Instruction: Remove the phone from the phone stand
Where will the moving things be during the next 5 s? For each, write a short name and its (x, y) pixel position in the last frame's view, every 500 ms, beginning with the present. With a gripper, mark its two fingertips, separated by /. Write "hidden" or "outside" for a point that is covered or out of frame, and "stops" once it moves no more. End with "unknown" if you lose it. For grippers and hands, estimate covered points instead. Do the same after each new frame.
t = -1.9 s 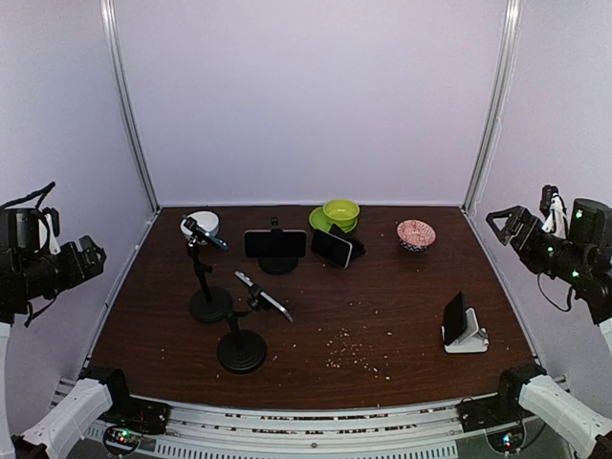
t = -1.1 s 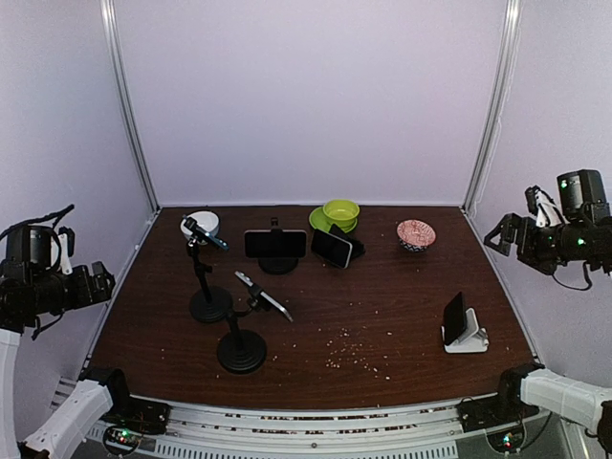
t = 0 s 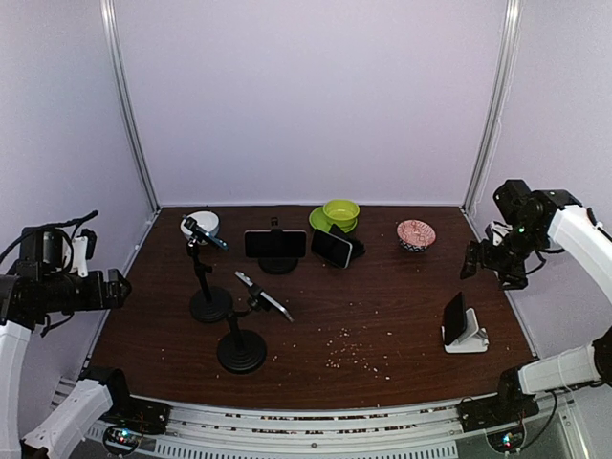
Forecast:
black phone: (454, 318) (454, 318) (454, 318) (454, 318) (454, 318) (453, 318) (459, 318) (440, 311) (411, 313) (372, 330) (348, 350)
robot's left gripper: (95, 291)/(130, 287) (102, 291)/(137, 287) (105, 292)/(139, 289) stops
robot's right gripper: (461, 276)/(497, 287) (452, 279)/(487, 289) (446, 286)/(481, 294) (446, 292)/(468, 297) (449, 300)/(462, 303) (454, 303)/(458, 304) (457, 302)/(460, 302) (449, 284)/(451, 285) (410, 298)/(412, 299) (373, 309)/(375, 310) (341, 338)/(343, 339)

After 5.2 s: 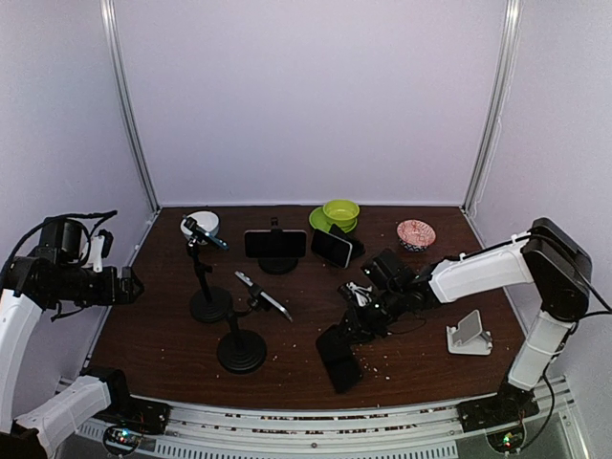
robot's left gripper: (109, 293)/(143, 288) (109, 292)/(142, 288) (108, 292)/(142, 288) (108, 292)/(142, 288) (114, 294)/(147, 291) (104, 274)/(139, 272) (123, 279)/(149, 277) (196, 281)/(221, 296) (234, 286)/(256, 306) (247, 293)/(267, 313) (253, 289)/(269, 304)
robot's right gripper: (334, 341)/(336, 342) (329, 344)/(337, 346) (335, 345)/(349, 348) (349, 293)/(373, 292) (393, 222)/(419, 222) (431, 208)/(461, 214) (427, 226)/(458, 218) (405, 244)/(437, 230) (382, 255)/(416, 236) (375, 262)/(408, 241) (376, 265)/(410, 244)

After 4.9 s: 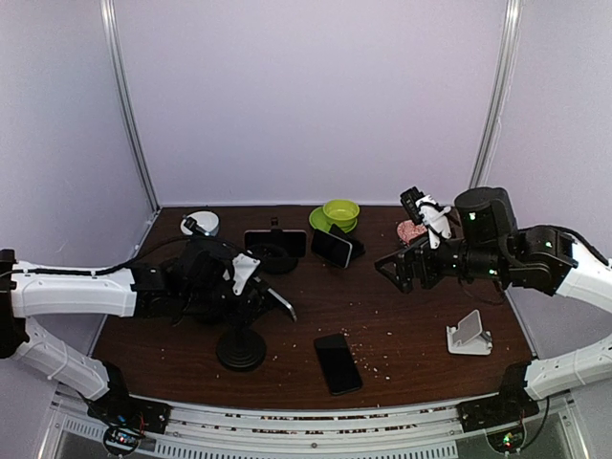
silver-edged phone: (270, 296) (273, 293) (274, 295) (278, 276) (279, 258) (281, 259) (287, 257) (294, 253) (311, 230) (345, 212) (376, 217)
black round-base phone stand: (243, 335) (245, 333) (250, 335) (260, 322) (263, 309) (263, 311) (269, 311) (275, 307) (287, 282) (316, 264) (338, 266)
robot's left gripper: (251, 290)/(268, 307) (259, 293)/(267, 301) (262, 298)/(269, 306) (264, 283)/(272, 290) (267, 267)/(275, 274) (265, 267)/(273, 274) (265, 267)/(273, 274) (266, 248)/(279, 257) (280, 230)/(297, 240) (326, 217)/(342, 224) (354, 214)/(364, 219)
robot's right gripper: (376, 265)/(409, 244) (370, 268)/(403, 246) (326, 317)/(349, 276) (299, 319)/(324, 277) (290, 292)/(309, 264) (288, 277)/(298, 263) (292, 269)/(294, 266) (303, 269)/(305, 266) (323, 234)/(326, 231) (355, 223)/(358, 219) (379, 223)/(382, 220)

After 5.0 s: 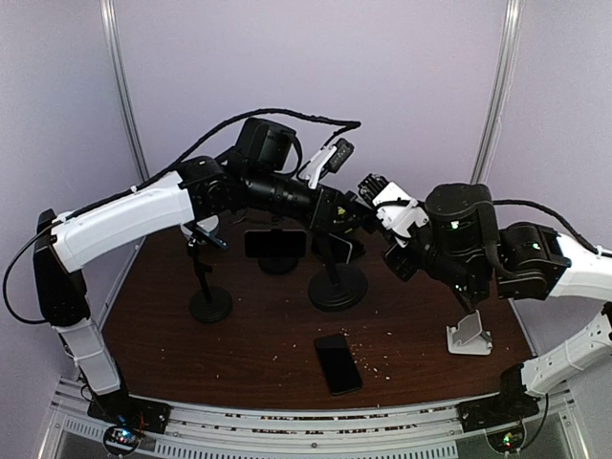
silver-edged phone: (375, 216) (389, 228) (384, 230) (379, 233) (374, 236) (373, 238) (390, 252) (408, 255) (426, 254) (413, 273) (405, 281)
black round-base phone stand: (338, 265) (346, 277) (342, 280) (335, 284) (328, 287) (321, 288) (321, 264) (327, 259) (322, 260) (306, 264) (301, 273)
robot's left gripper: (353, 214)/(362, 219) (364, 225)/(373, 228) (360, 228)/(370, 231) (351, 226)/(361, 229) (346, 233)/(357, 235) (337, 234)/(349, 236) (324, 212)/(336, 211) (329, 208)/(341, 208) (328, 214)/(340, 219) (315, 221)/(325, 227) (309, 234)/(319, 241)
robot's right gripper: (377, 223)/(380, 220) (388, 234)/(392, 231) (386, 238)/(389, 235) (380, 236)/(382, 233) (385, 244)/(388, 241) (390, 248)/(393, 245) (414, 260)/(416, 257) (441, 257)/(443, 254) (435, 256)/(438, 256) (417, 276)/(419, 278) (418, 282)/(424, 287)

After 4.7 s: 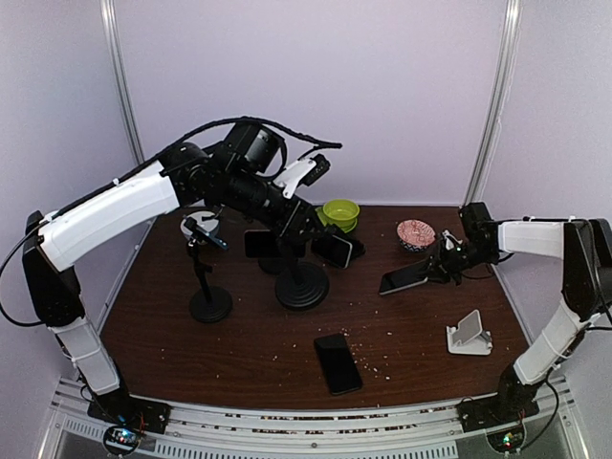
silver-edged phone: (405, 277) (405, 284) (405, 290) stops
black round-base phone stand: (301, 269) (300, 277) (299, 286) (301, 271) (259, 212) (155, 164) (132, 215) (143, 267) (153, 301) (156, 313) (156, 313)
robot's left gripper: (312, 226)/(323, 233) (309, 238)/(320, 245) (310, 249)/(321, 258) (314, 240)/(325, 249) (256, 142)/(267, 149) (132, 106)/(146, 109) (114, 174)/(128, 176) (129, 230)/(142, 231) (140, 268)/(153, 268) (144, 273)/(156, 272) (136, 261)/(157, 261)
robot's right gripper: (416, 274)/(418, 277) (420, 283)/(428, 291) (424, 288)/(435, 298) (437, 275)/(452, 286) (448, 244)/(472, 265) (454, 232)/(478, 255) (452, 230)/(475, 254) (455, 221)/(479, 243) (464, 230)/(488, 251) stops

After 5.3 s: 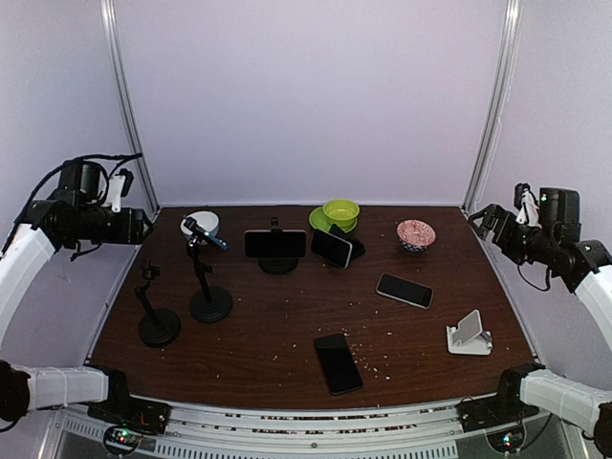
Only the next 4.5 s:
tall black round-base phone stand: (206, 284) (206, 284) (206, 284) (206, 284) (206, 283) (209, 283) (215, 287) (221, 296) (232, 299) (233, 302)
blue phone: (207, 234) (207, 234) (207, 234) (207, 233) (207, 231) (211, 227) (220, 228) (231, 236) (249, 239) (256, 238)
robot's left gripper: (128, 227)/(152, 228) (132, 219)/(160, 232) (163, 231)/(181, 253) (189, 232)/(199, 245) (198, 231)/(205, 240) (204, 232)/(208, 236) (209, 233)/(215, 236) (220, 239)/(226, 244) (239, 241)/(245, 248) (239, 242)/(249, 247)
robot's right gripper: (469, 219)/(495, 238) (473, 215)/(500, 235) (476, 220)/(502, 241) (470, 226)/(496, 247) (468, 228)/(493, 248) (462, 228)/(487, 249) (459, 227)/(485, 244) (441, 229)/(466, 239) (418, 232)/(445, 228) (395, 226)/(426, 212)

